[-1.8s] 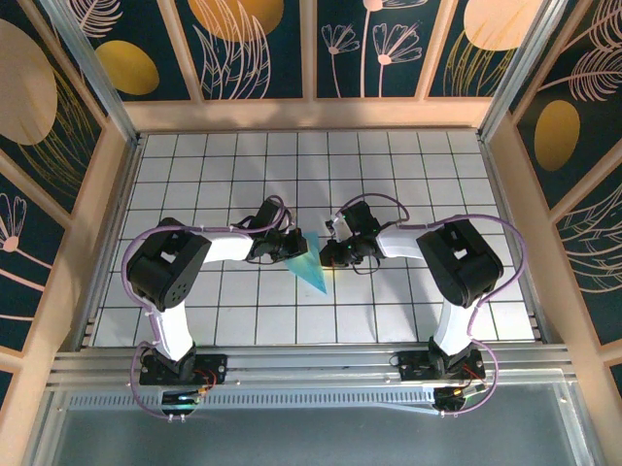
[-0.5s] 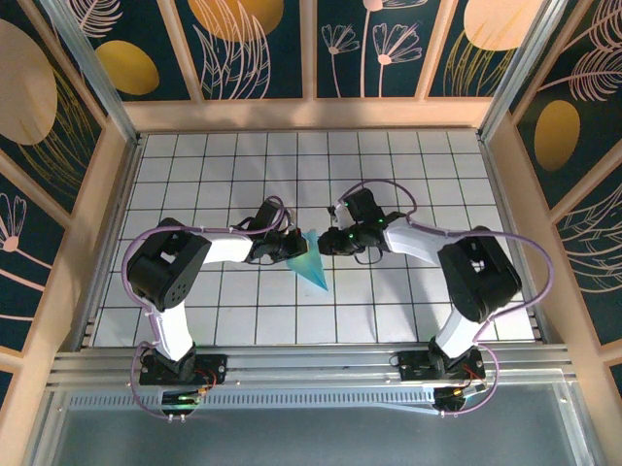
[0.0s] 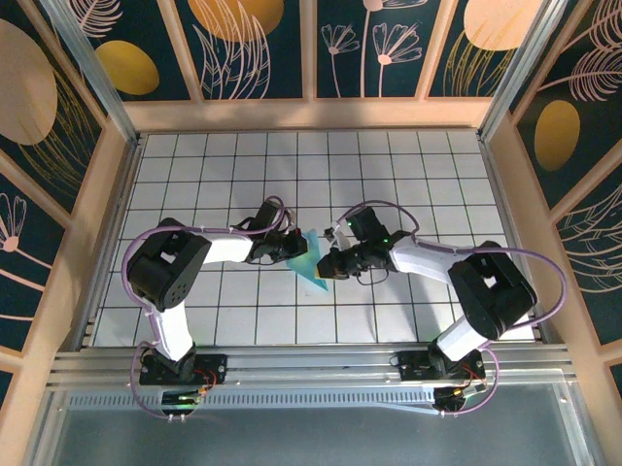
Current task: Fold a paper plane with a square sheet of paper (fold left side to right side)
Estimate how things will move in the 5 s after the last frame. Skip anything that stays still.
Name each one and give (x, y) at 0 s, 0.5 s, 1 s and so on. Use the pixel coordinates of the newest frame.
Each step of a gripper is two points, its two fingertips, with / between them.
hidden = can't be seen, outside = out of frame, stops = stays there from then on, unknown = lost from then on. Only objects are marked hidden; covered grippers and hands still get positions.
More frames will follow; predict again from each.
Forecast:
robot's right gripper: (316, 275)/(316, 275) (316, 280)/(316, 280) (318, 284)/(318, 284) (318, 284)/(319, 284) (319, 285)/(319, 285) (320, 286)/(320, 286) (320, 287)/(320, 287) (317, 287)/(317, 287) (318, 288)/(318, 288) stops

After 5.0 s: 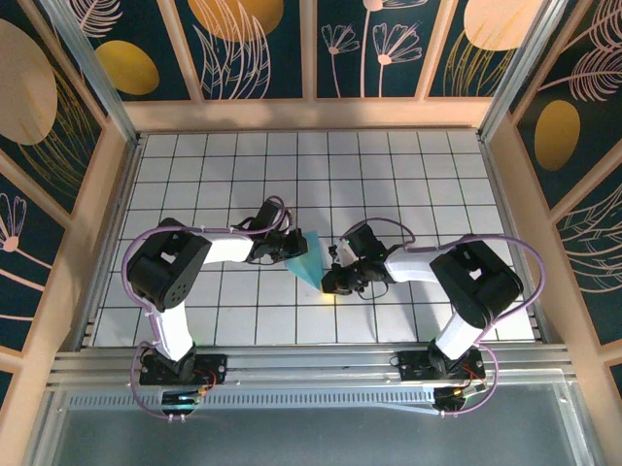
robot's right gripper: (322, 291)/(322, 291) (323, 294)/(323, 294) (319, 285)/(319, 285) (315, 280)/(315, 280) (320, 284)/(320, 284) stops

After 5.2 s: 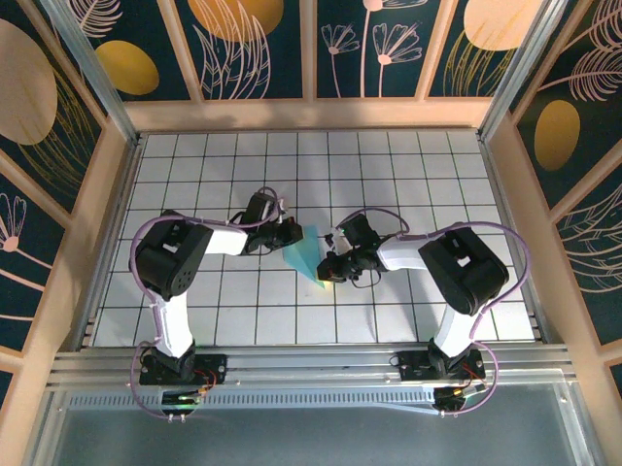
robot's left gripper: (301, 234)/(301, 234) (294, 223)/(294, 223) (280, 213)/(281, 213) (308, 240)/(308, 240) (308, 238)/(308, 238) stops
robot's right gripper: (319, 279)/(319, 279) (319, 277)/(319, 277) (319, 277)/(319, 277) (319, 277)/(319, 277) (319, 277)/(319, 277) (319, 276)/(320, 276) (313, 259)/(313, 259) (309, 256)/(309, 256) (308, 257)/(308, 257) (309, 259)/(309, 259) (313, 267)/(314, 267)

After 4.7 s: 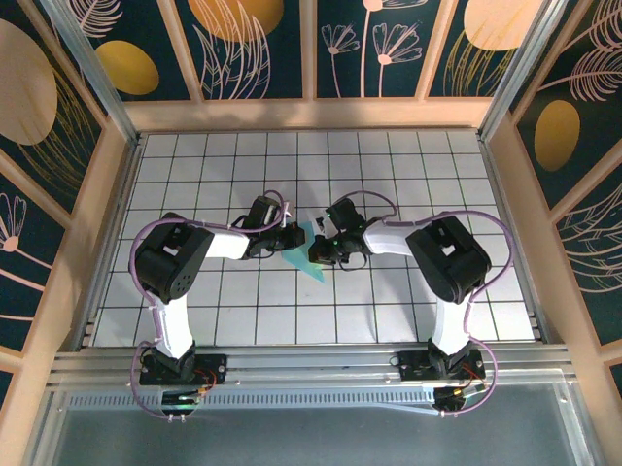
robot's left gripper: (303, 238)/(303, 238) (303, 238)/(303, 238) (303, 238)/(303, 238) (302, 237)/(303, 237) (302, 237)/(303, 237) (301, 236)/(301, 236) (304, 247)/(304, 246) (309, 249)/(309, 249) (310, 247)/(311, 247) (307, 243)/(308, 243) (291, 229)/(292, 229)
robot's right gripper: (310, 261)/(310, 261) (316, 270)/(316, 271) (320, 276)/(321, 276) (318, 265)/(318, 265) (313, 262)/(313, 262) (318, 262)/(318, 262) stops

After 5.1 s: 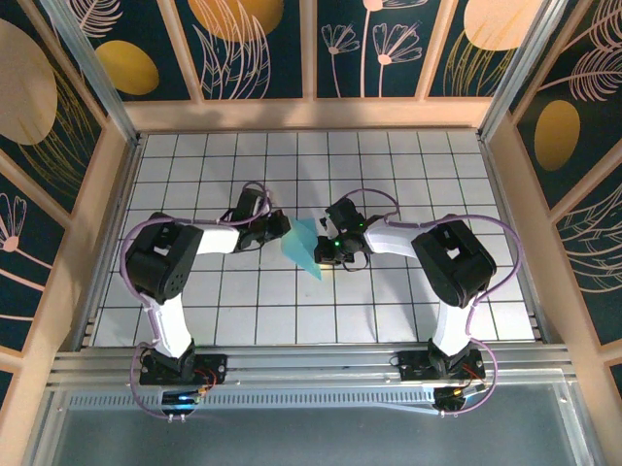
blue folded paper: (301, 247) (301, 247) (302, 247) (302, 247) (302, 247) (302, 247) (304, 247) (304, 250) (304, 252) (304, 251) (307, 219)
robot's left gripper: (288, 225)/(288, 225) (305, 236)/(306, 236) (305, 238)/(305, 238) (305, 237)/(305, 237) (305, 237)/(305, 237) (304, 237)/(305, 237) (305, 236)/(305, 236) (306, 244)/(307, 244) (293, 218)/(302, 215) (271, 228)/(283, 224) (253, 208)/(271, 201)
robot's right gripper: (319, 261)/(319, 261) (319, 261)/(319, 261) (318, 259)/(319, 259) (315, 269)/(315, 270) (313, 274)/(313, 274) (317, 276)/(317, 276) (320, 278)/(320, 278) (334, 264)/(338, 265) (322, 257)/(330, 258) (315, 256)/(317, 256) (324, 221)/(324, 221)

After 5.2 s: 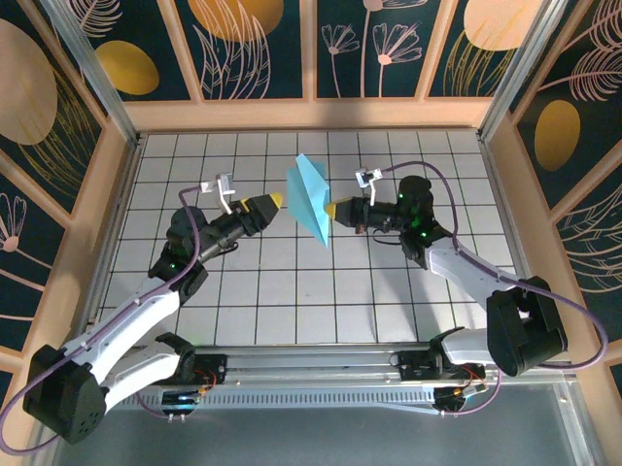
blue folded paper: (309, 198) (298, 200) (299, 200) (303, 198) (307, 197) (317, 204) (327, 210) (337, 234) (339, 241) stops
robot's left gripper: (268, 197)/(279, 195) (296, 200)/(302, 200) (299, 199)/(299, 199) (299, 197)/(300, 197) (305, 199)/(305, 199) (298, 200)/(302, 200) (228, 206)/(244, 200) (215, 215)/(232, 207) (225, 219)/(244, 211) (247, 221)/(264, 212) (268, 230)/(283, 221)
robot's right gripper: (326, 209)/(326, 209) (319, 212)/(319, 212) (317, 213)/(317, 213) (330, 215)/(336, 208) (319, 224)/(322, 220) (325, 211)/(325, 211) (328, 214)/(328, 213) (342, 246)/(342, 246) (319, 250)/(337, 238) (357, 216)/(386, 215) (387, 218)/(410, 233)

